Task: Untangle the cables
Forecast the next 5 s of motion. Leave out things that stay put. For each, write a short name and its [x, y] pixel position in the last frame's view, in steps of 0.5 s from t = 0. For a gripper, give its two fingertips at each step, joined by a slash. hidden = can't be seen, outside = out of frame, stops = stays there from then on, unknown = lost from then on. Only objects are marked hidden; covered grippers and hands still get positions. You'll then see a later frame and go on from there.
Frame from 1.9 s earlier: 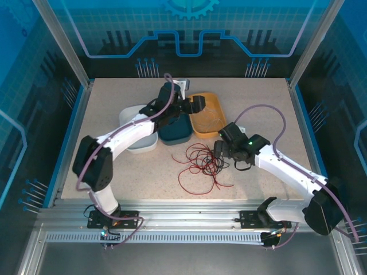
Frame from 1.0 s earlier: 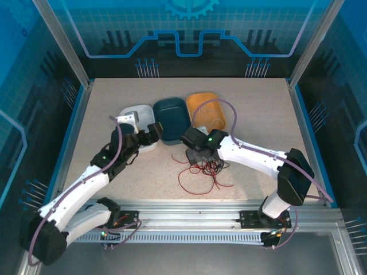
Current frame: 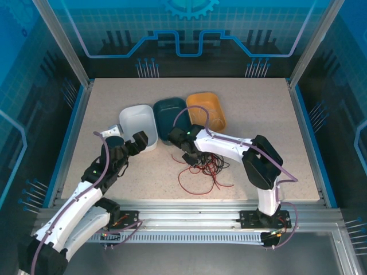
red cable: [205, 162] [205, 163] [205, 163] [204, 161] [202, 156] [202, 150] [205, 145] [210, 140] [215, 134] [225, 126] [239, 119]
robot's left gripper: [125, 142]/[142, 134] [126, 142]/[143, 134] [127, 142]/[144, 134] [133, 143]/[150, 136] [143, 140]/[159, 135] [149, 138]/[164, 134] [153, 133]/[167, 131] [159, 131]/[172, 132] [171, 134]/[183, 139] stops
robot's right gripper: [197, 163]/[203, 158] [199, 162]/[202, 159] [199, 162]/[199, 162] [199, 155]/[199, 155] [200, 143]/[200, 143] [202, 132]/[202, 132] [208, 129]/[208, 129] [215, 127]/[215, 127] [223, 120]/[223, 120] [240, 110]/[240, 110] [259, 108]/[259, 108]

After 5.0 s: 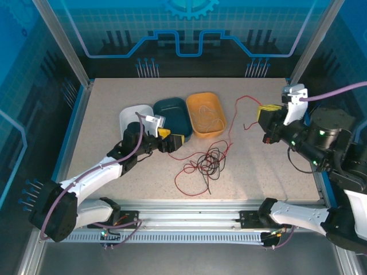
red cable: [239, 119] [256, 116] [206, 107] [185, 95] [185, 104] [178, 114] [177, 120] [175, 121] stops
robot's left gripper: [170, 132]/[183, 137] [168, 131]/[182, 136] [146, 126]/[164, 129] [136, 134]/[155, 136] [137, 136]/[155, 137] [137, 136]/[155, 137] [138, 138]/[156, 138] [138, 138]/[156, 138] [138, 138]/[156, 138] [138, 138]/[155, 138] [138, 142]/[156, 140]
robot's right gripper: [259, 108]/[259, 108] [265, 101]/[265, 101] [216, 87]/[216, 87] [186, 74]/[186, 74] [180, 82]/[180, 82] [168, 98]/[168, 98] [172, 118]/[172, 118] [172, 125]/[172, 125] [170, 128]/[171, 127] [168, 129]/[174, 126] [180, 126]/[194, 121]

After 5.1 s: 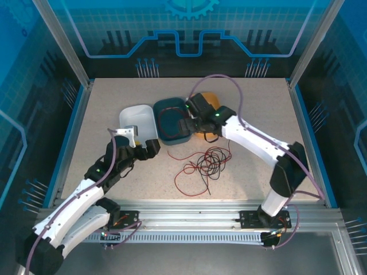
red cable: [191, 161] [191, 161] [191, 161] [191, 161] [191, 161] [192, 160] [192, 161] [191, 161] [190, 160] [188, 158] [184, 149]
robot's left gripper: [139, 143]/[157, 141] [158, 153]/[176, 153] [162, 155]/[178, 156] [167, 152]/[177, 152] [170, 151]/[172, 151] [173, 145]/[173, 145] [172, 143]/[173, 143] [175, 137]/[175, 137] [175, 136]/[176, 136] [174, 130]/[174, 130] [168, 123]/[168, 124]
robot's right gripper: [184, 127]/[203, 121] [213, 133]/[235, 133] [221, 134]/[243, 136] [222, 133]/[244, 136] [222, 133]/[244, 136] [219, 136]/[242, 139] [216, 147]/[237, 150] [209, 160]/[229, 162] [200, 173]/[221, 173] [207, 170]/[227, 173] [214, 169]/[234, 175]

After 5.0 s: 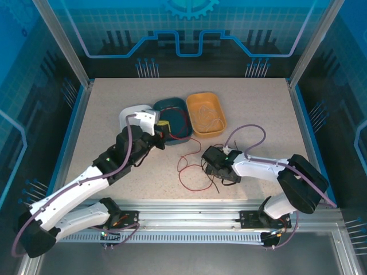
red cable: [184, 149] [174, 138] [174, 129] [177, 119] [177, 115] [175, 118] [175, 121] [175, 123] stops
robot's left gripper: [168, 123]/[168, 123] [155, 113]/[155, 113] [148, 90]/[148, 90] [157, 78]/[157, 78] [161, 82]/[161, 82] [157, 88]/[158, 88] [160, 91]/[160, 91] [165, 98]/[165, 98] [171, 107]/[171, 107] [170, 108]/[176, 111] [168, 107]/[179, 112]
robot's right gripper: [214, 169]/[234, 175] [216, 169]/[236, 174] [215, 165]/[235, 171] [214, 163]/[234, 169] [215, 159]/[235, 166] [220, 158]/[240, 164] stops

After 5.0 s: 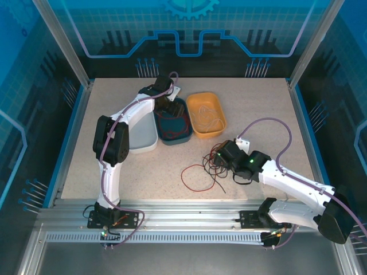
red cable: [200, 176] [200, 176] [200, 176] [200, 176] [200, 176] [200, 176] [197, 178] [190, 182] [190, 182] [188, 183] [187, 184]
robot's left gripper: [168, 107]/[179, 112] [161, 110]/[178, 115] [171, 140]/[189, 149] [173, 161]/[187, 168] [177, 174]/[187, 179] [176, 178]/[188, 183] [172, 181]/[181, 185] [166, 178]/[173, 181] [167, 181]/[173, 183] [167, 188]/[174, 190] [168, 191]/[174, 192]
robot's right gripper: [221, 157]/[242, 163] [219, 155]/[240, 160] [220, 155]/[241, 160] [227, 157]/[248, 164] [229, 158]/[249, 166] [227, 160]/[247, 167] [226, 160]/[246, 167] [226, 160]/[246, 167] [215, 162]/[234, 165] [209, 165]/[229, 166] [215, 161]/[236, 163]

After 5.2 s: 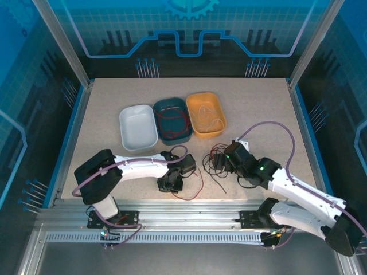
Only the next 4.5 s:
red cable: [186, 184] [187, 171] [187, 157] [184, 136] [175, 115] [172, 115] [173, 120] [173, 122] stops
robot's left gripper: [169, 191]/[173, 192] [179, 178]/[179, 178] [179, 154]/[179, 154] [168, 131]/[168, 131] [151, 100]/[151, 100] [156, 103]/[156, 103] [162, 107]/[162, 107] [165, 112]/[165, 112] [160, 109]/[168, 114] [153, 105]/[173, 111]
robot's right gripper: [219, 159]/[239, 162] [221, 158]/[242, 162] [222, 158]/[242, 162] [225, 156]/[245, 160] [225, 153]/[246, 158] [223, 151]/[244, 156] [221, 149]/[242, 154] [222, 151]/[243, 156] [222, 152]/[244, 156] [223, 154]/[244, 159]

